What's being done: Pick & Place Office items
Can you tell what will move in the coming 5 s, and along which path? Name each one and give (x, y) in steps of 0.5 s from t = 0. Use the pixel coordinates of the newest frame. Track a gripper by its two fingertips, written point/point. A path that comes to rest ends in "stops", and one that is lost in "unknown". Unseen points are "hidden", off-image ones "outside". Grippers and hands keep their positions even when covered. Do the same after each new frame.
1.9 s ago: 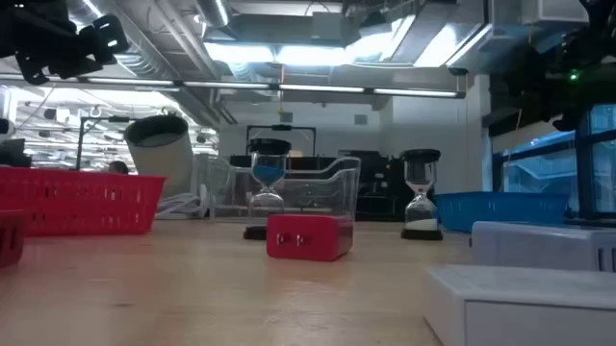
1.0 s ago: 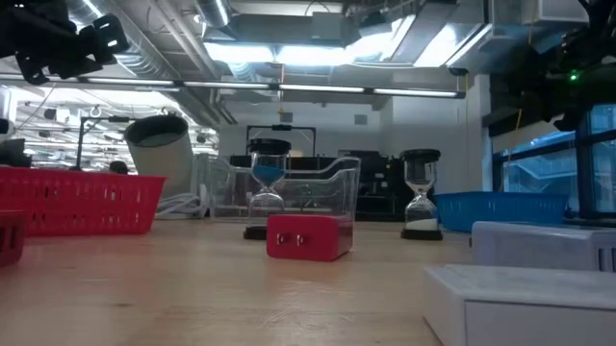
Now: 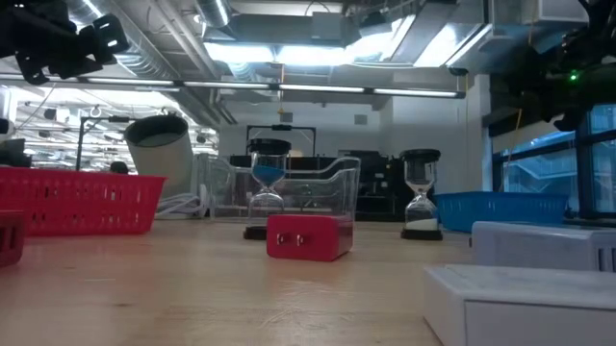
robot's left gripper: (104, 67)/(117, 62) (104, 67)/(117, 62) (105, 67)/(118, 62) (105, 66)/(118, 61) (151, 50)/(160, 45) (194, 88)/(201, 85) (190, 84)/(202, 80) (184, 85)/(197, 81) stops
robot's right gripper: (489, 89)/(505, 103) (489, 89)/(505, 103) (489, 89)/(505, 103) (489, 89)/(505, 103) (492, 84)/(507, 99) (481, 82)/(492, 100) (462, 82)/(473, 103) (481, 143)/(485, 170) (521, 176)/(515, 198) (571, 222)/(538, 230) (573, 252)/(535, 246)

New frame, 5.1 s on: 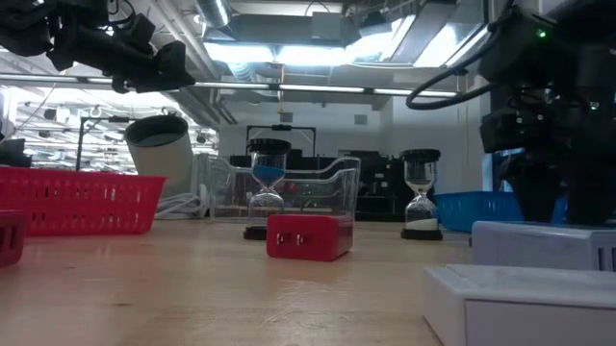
small red stick-shaped item: hidden hidden (529, 170) (508, 176) (487, 182) hidden hidden hidden hidden hidden hidden
robot's left gripper: (181, 87)/(195, 83) (184, 87)/(197, 82) (184, 87)/(197, 82) (184, 87)/(197, 82) (184, 87)/(198, 82) (184, 87)/(198, 82) (185, 86)/(198, 81) (214, 67)/(221, 56) (245, 75)/(244, 60) (271, 94)/(267, 79) (289, 125)/(284, 112)
robot's right gripper: (568, 253)/(532, 245) (557, 250)/(541, 245) (521, 170)/(510, 172) (494, 151)/(496, 146) (478, 187)/(482, 184) (484, 211)/(488, 208) (481, 213)/(490, 206) (455, 155)/(464, 154) (446, 118)/(455, 122) stops

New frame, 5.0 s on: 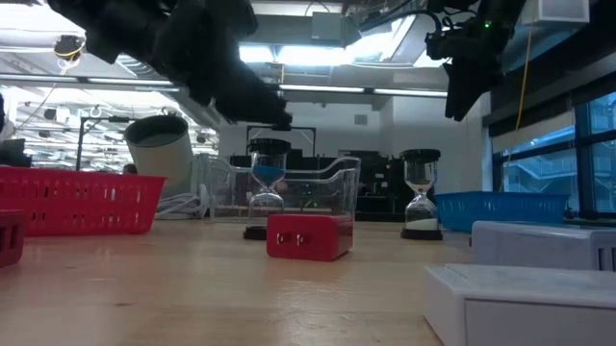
hourglass with blue sand: (267, 189) (267, 189) (269, 189) (269, 189) (270, 189) (246, 139) (122, 135) (78, 164) (78, 179) (76, 198) (75, 203)
robot's left gripper: (289, 125)/(284, 112) (281, 148)/(275, 143) (279, 156)/(274, 150) (277, 159)/(271, 153) (277, 158)/(273, 153) (251, 109)/(255, 99) (134, 105)/(141, 90) (94, 148)/(100, 143) (98, 158)/(103, 157) (112, 145)/(117, 141) (208, 66)/(213, 54)
robot's right gripper: (446, 118)/(455, 121) (446, 118)/(455, 121) (446, 118)/(455, 121) (446, 118)/(455, 121) (446, 118)/(455, 121) (446, 118)/(454, 121) (443, 117)/(451, 120) (441, 117)/(449, 119) (441, 117)/(449, 119) (438, 112)/(446, 119) (439, 91)/(425, 102)

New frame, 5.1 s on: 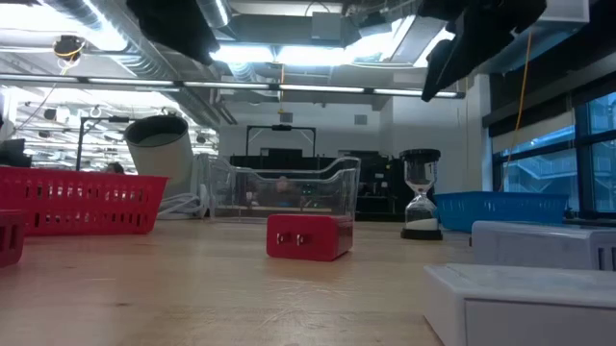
hourglass with white sand: (421, 194) (421, 194) (421, 194) (421, 194) (421, 194) (420, 195) (412, 167) (296, 157) (181, 146) (86, 142) (78, 162)
robot's left gripper: (212, 64)/(218, 53) (293, 76)/(302, 67) (393, 114)/(410, 109) (432, 143)/(450, 133) (428, 161)/(448, 156) (430, 166)/(447, 159) (424, 139)/(437, 128) (282, 79)/(289, 62) (167, 119)/(176, 112) (136, 145)/(138, 147) (128, 165)/(128, 171)
robot's right gripper: (438, 88)/(423, 101) (450, 76)/(433, 96) (493, 93)/(475, 109) (493, 93)/(474, 109) (493, 93)/(474, 109) (492, 93)/(474, 109) (492, 93)/(474, 109) (486, 95)/(469, 108) (474, 90)/(459, 104) (471, 88)/(456, 102) (467, 85)/(453, 101)

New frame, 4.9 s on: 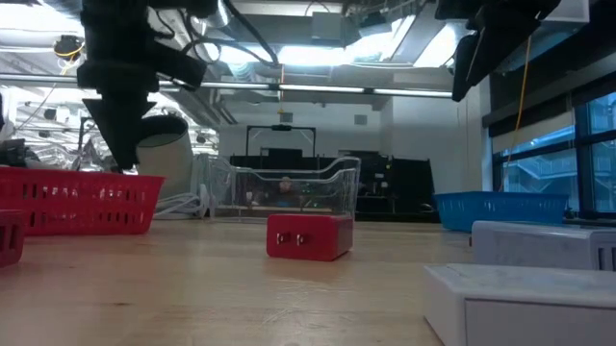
hourglass with white sand: (77, 161) (80, 165) (91, 170) (106, 178) stops
robot's left gripper: (127, 163)/(127, 169) (131, 164)/(132, 169) (134, 163)/(137, 169) (132, 164)/(135, 169) (180, 106)/(185, 100) (203, 88)/(210, 88) (215, 82)/(221, 83) (217, 82)/(223, 83) (217, 82)/(224, 82) (218, 81)/(225, 82) (232, 66)/(230, 71)
robot's right gripper: (468, 86)/(454, 101) (465, 84)/(452, 100) (465, 84)/(452, 100) (465, 84)/(452, 100) (467, 82)/(453, 100) (581, 81)/(583, 109) outside outside outside outside (552, 98)/(553, 113)

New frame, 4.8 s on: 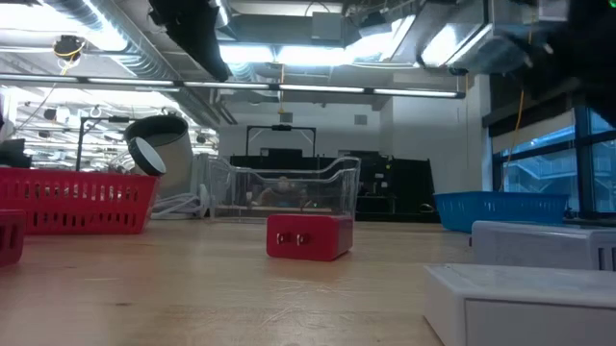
robot's left gripper: (221, 79)/(224, 81) (273, 19)/(270, 23) outside outside outside outside outside outside outside outside (279, 76)/(287, 74)
robot's right gripper: outside outside/(440, 20) outside outside outside outside outside outside outside outside outside

